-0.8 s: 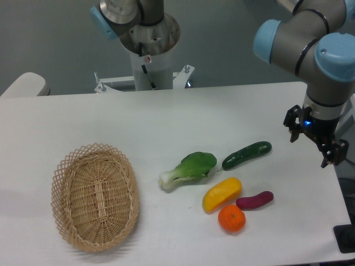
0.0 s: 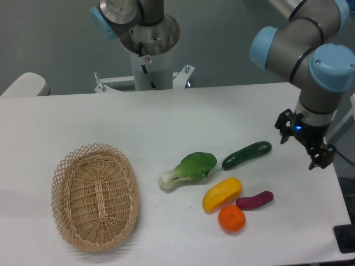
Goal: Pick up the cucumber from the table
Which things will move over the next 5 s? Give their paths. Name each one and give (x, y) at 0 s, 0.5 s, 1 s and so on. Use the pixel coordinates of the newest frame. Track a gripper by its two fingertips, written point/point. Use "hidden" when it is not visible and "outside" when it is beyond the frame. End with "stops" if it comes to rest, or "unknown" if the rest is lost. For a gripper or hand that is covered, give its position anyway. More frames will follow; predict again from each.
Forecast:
dark green cucumber: (247, 155) (247, 155) (247, 155) (247, 155) (247, 155) (247, 155) (250, 156) (254, 150) (229, 155) (201, 162) (179, 167)
gripper: (313, 166)/(286, 143) (288, 171)/(265, 149) (285, 166)/(264, 145) (281, 160)/(262, 139) (269, 157)/(251, 136) (258, 155)/(251, 146) (258, 153)/(256, 150) (267, 146)/(265, 143) (238, 155)/(234, 151) (195, 166)/(192, 162) (192, 165)/(188, 161)

